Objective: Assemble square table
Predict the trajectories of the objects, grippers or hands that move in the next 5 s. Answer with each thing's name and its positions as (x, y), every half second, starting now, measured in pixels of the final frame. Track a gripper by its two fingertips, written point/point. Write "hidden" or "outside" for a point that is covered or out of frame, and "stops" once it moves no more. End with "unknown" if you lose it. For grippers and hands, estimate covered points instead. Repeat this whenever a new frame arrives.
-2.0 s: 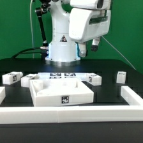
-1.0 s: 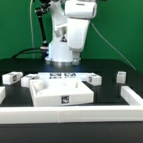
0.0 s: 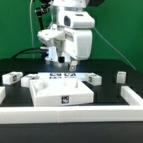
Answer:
white square tabletop: (61, 91) (61, 91) (61, 91) (61, 91) (62, 91) (65, 92) (75, 93) (84, 95) (91, 97) (96, 98) (100, 98)
gripper: (71, 70)/(61, 63) (65, 73)/(57, 66) (60, 85)/(53, 76) (57, 86)/(52, 79) (55, 85)/(54, 84) (55, 85)/(54, 84) (68, 85)/(67, 84) (83, 88)/(83, 87) (91, 91)/(91, 90) (92, 91)/(91, 90) (96, 91)/(96, 90)

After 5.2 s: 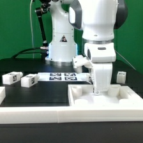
gripper: (96, 92)/(95, 90) (96, 87)/(94, 79) (97, 78)/(97, 72) (95, 79)/(99, 72) (98, 76)/(113, 73) (97, 76)/(116, 74) (101, 75)/(120, 76) (108, 74)/(127, 74) (107, 74)/(127, 74) (109, 73)/(128, 73) (109, 73)/(128, 73)

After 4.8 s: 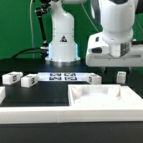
white table leg: (121, 77) (121, 77) (121, 77) (121, 77) (121, 77) (120, 75) (112, 65) (111, 63) (111, 61) (108, 60) (106, 61)
gripper: (108, 73)/(127, 73) (111, 73)/(130, 73) (113, 75)/(131, 76) (113, 77)/(131, 78) (115, 78)/(130, 78) (118, 78)/(126, 78) (110, 68)/(119, 67) (109, 67)/(117, 66) (108, 57)/(117, 56) (103, 59)/(112, 57) (102, 54)/(112, 53)

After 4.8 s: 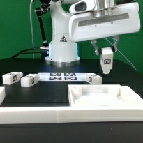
white table leg: (107, 60) (106, 63) (105, 65) (107, 67) (109, 68) (110, 71) (116, 73) (123, 76) (125, 79) (126, 83) (127, 88)
gripper: (102, 53)/(112, 52) (101, 54)/(111, 53) (100, 57)/(110, 55) (102, 58)/(113, 56) (102, 58)/(113, 57) (106, 59)/(117, 58) (107, 63)/(118, 62) (118, 65)/(129, 63) (118, 67)/(129, 66) (121, 72)/(132, 70) (121, 77)/(132, 75)

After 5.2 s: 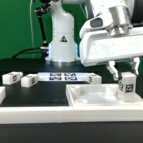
gripper: (121, 79)/(132, 77) (119, 79)/(134, 77) (115, 80)/(139, 77) (117, 69)/(141, 65) (116, 75)/(139, 69) (118, 75)/(141, 69) (117, 78)/(141, 74) (115, 79)/(140, 75) (115, 80)/(140, 76) (117, 80)/(134, 77) (120, 80)/(131, 78)

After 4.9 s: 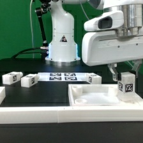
gripper: (120, 80)/(131, 78) (121, 80)/(133, 79) (123, 80)/(134, 80) (124, 79)/(134, 80) (118, 79)/(142, 80) (116, 80)/outside (117, 80)/(141, 76) (120, 82)/(139, 76) (125, 80)/(134, 78) (123, 80)/(135, 79) (124, 80)/(136, 81)

